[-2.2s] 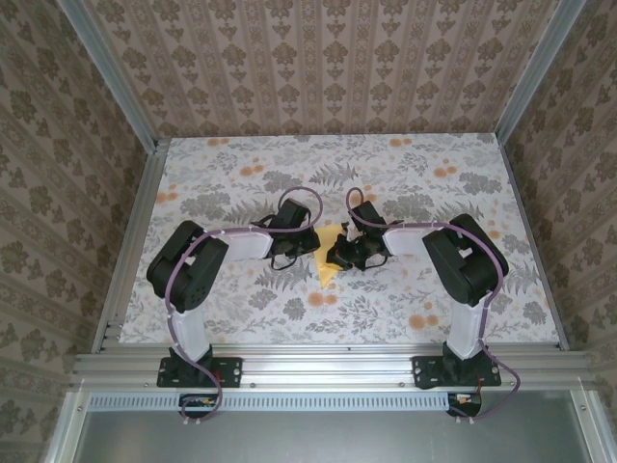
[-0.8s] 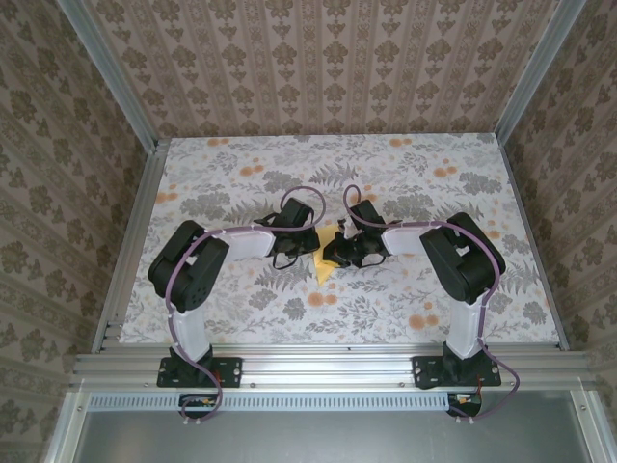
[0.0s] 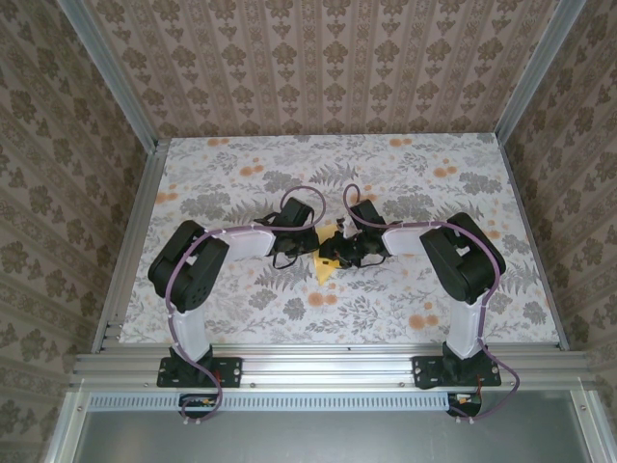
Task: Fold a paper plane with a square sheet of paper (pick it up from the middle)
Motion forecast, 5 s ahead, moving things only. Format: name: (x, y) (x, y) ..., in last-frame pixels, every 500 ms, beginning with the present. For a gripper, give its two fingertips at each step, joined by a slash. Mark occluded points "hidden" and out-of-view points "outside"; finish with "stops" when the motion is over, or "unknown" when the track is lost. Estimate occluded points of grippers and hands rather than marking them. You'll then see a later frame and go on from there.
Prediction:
robot's left gripper: (311, 245)/(314, 244) (311, 245)/(314, 244) (311, 244)/(314, 244) (305, 235)/(311, 232) (301, 273)/(308, 270) (309, 276)/(316, 273) (312, 275)/(318, 272) (314, 276)/(317, 274) stops

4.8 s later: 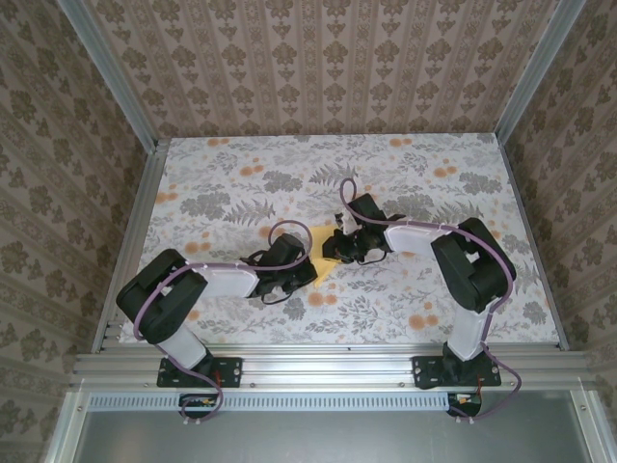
robot's left gripper: (312, 274)/(313, 274) (312, 274)/(312, 274) (312, 274)/(312, 274) (312, 274)/(312, 274) (311, 274)/(312, 274) (299, 268)/(305, 264) (309, 271)/(313, 269) (313, 277)/(316, 276) (308, 280)/(310, 279) (302, 269)/(309, 266) (301, 262)/(309, 259)
robot's right gripper: (322, 257)/(325, 258) (322, 261)/(326, 262) (323, 265)/(327, 267) stops

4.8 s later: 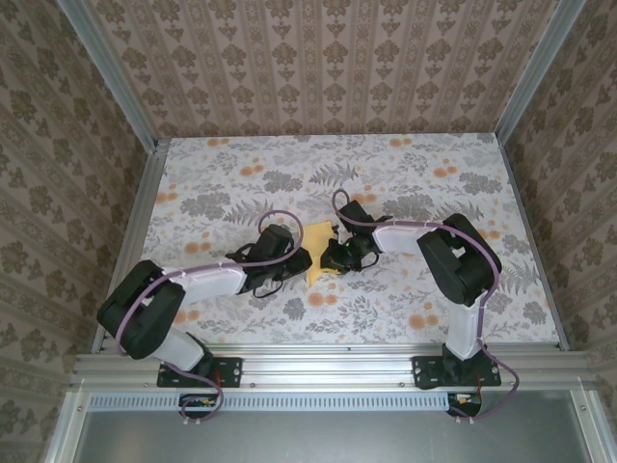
robot's left gripper: (299, 263)/(307, 260) (306, 256)/(313, 254) (303, 259)/(306, 258) (302, 258)/(303, 258) (302, 258)/(302, 258) (302, 258)/(302, 258) (302, 258)/(302, 258) (300, 251)/(307, 249) (301, 265)/(309, 262) (308, 266)/(312, 264) (306, 267)/(306, 267)
robot's right gripper: (322, 269)/(325, 271) (322, 270)/(325, 271) (322, 270)/(325, 271) (321, 269)/(325, 270) (323, 252)/(329, 254) (327, 256)/(334, 258) (322, 258)/(327, 259) stops

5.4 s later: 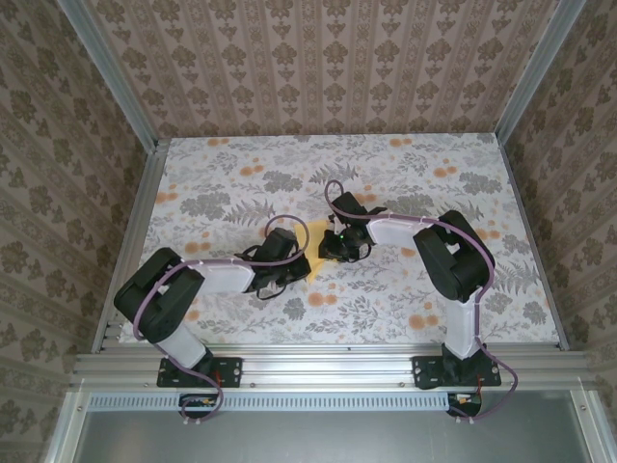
robot's left gripper: (306, 268)/(306, 268) (306, 268)/(307, 268) (307, 269)/(307, 268) (307, 269)/(307, 269) (307, 269)/(307, 269) (307, 269)/(307, 268) (302, 270)/(307, 269) (309, 264)/(313, 263) (312, 270)/(314, 270) (310, 275)/(312, 274) (313, 278)/(315, 277)

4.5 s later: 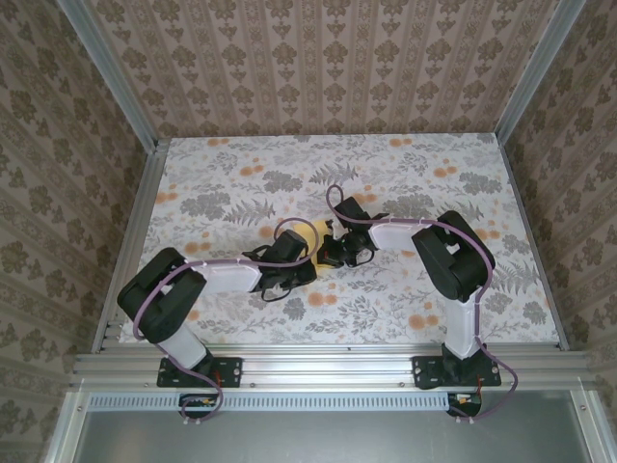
robot's right gripper: (319, 265)/(319, 265) (319, 265)/(319, 265) (319, 265)/(319, 265) (319, 265)/(319, 265) (319, 264)/(320, 264) (319, 271)/(319, 271) (317, 271)/(317, 271) (317, 267)/(317, 267) (323, 244)/(324, 244) (317, 240)/(318, 240) (318, 247)/(318, 248)

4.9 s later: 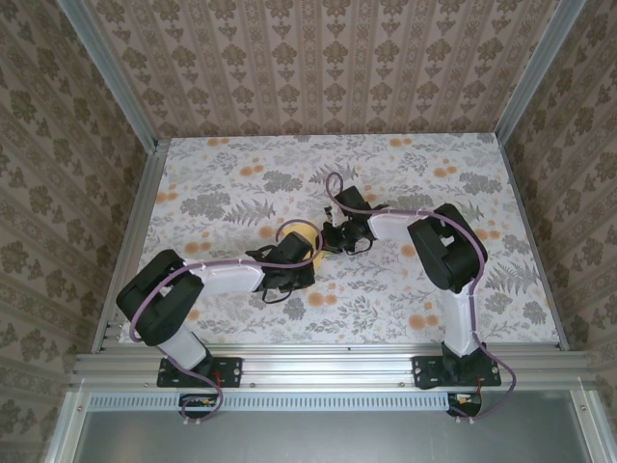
yellow folded paper: (308, 247) (320, 252) (332, 257) (338, 259) stops
robot's left gripper: (308, 279)/(308, 279) (301, 279)/(307, 278) (318, 269)/(323, 268) (325, 267)/(328, 266) (320, 270)/(323, 270) (316, 272)/(319, 271) (323, 264)/(330, 263) (325, 267)/(328, 267) (323, 268)/(325, 268) (321, 267)/(324, 266) (314, 267)/(325, 266)
robot's right gripper: (317, 248)/(318, 249) (324, 249)/(325, 249) (346, 265)/(347, 266) (341, 258)/(348, 263) (352, 250)/(364, 257) (350, 262)/(362, 268) (349, 262)/(361, 269) (348, 262)/(360, 269) (344, 262)/(354, 268) (339, 265)/(347, 270) (343, 270)/(343, 270)

